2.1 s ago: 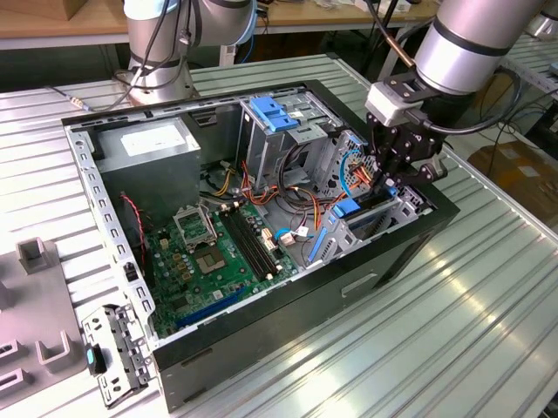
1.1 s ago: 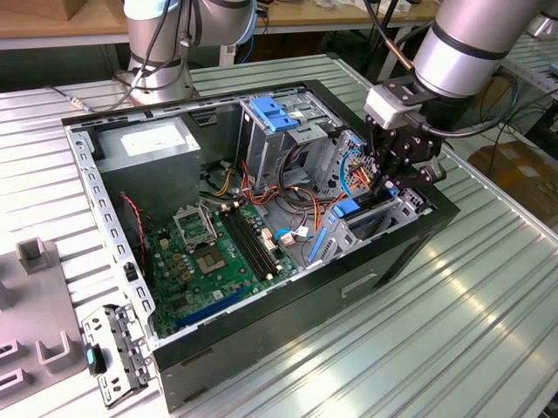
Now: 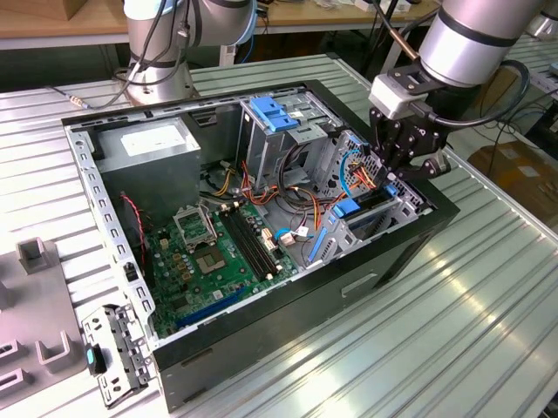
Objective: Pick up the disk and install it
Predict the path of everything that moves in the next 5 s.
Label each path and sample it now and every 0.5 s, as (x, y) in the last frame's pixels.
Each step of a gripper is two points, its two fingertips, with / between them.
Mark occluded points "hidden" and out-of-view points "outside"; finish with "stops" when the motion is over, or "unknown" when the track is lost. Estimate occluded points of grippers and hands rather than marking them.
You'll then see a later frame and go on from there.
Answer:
gripper: (380, 180)/(384, 185) (382, 182)/(382, 182) (383, 181)/(383, 181) (383, 181)/(383, 181) (382, 181)/(383, 181) (379, 182)/(380, 182) (384, 172)/(384, 173) (384, 170)/(384, 170) (382, 169)/(383, 170) (378, 157)/(378, 157) (375, 146)/(375, 147)

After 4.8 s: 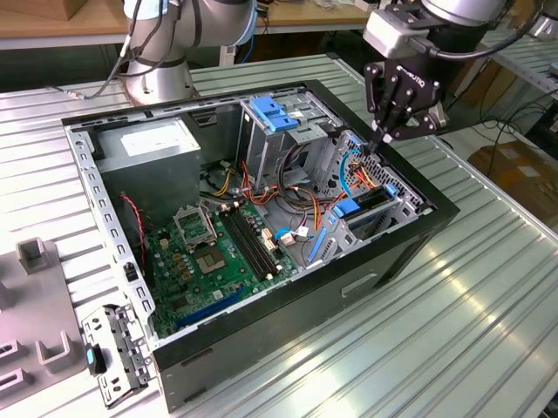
gripper: (377, 148)/(377, 149) (368, 144)/(369, 145) (364, 140)/(364, 141) (364, 144)/(367, 146) (362, 147)/(368, 153) (362, 152)/(369, 158) (363, 156)/(373, 165) (366, 162)/(371, 166) (367, 164)/(370, 166) (368, 164)/(371, 167) (371, 168)/(374, 170)

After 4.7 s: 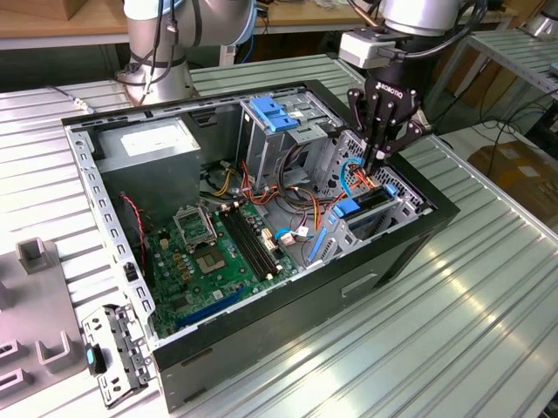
gripper: (369, 166)/(372, 168) (371, 170)/(374, 172) (369, 172)/(372, 175) (366, 174)/(369, 176) (363, 175)/(366, 177) (365, 179)/(367, 181) (368, 185)/(371, 188) stops

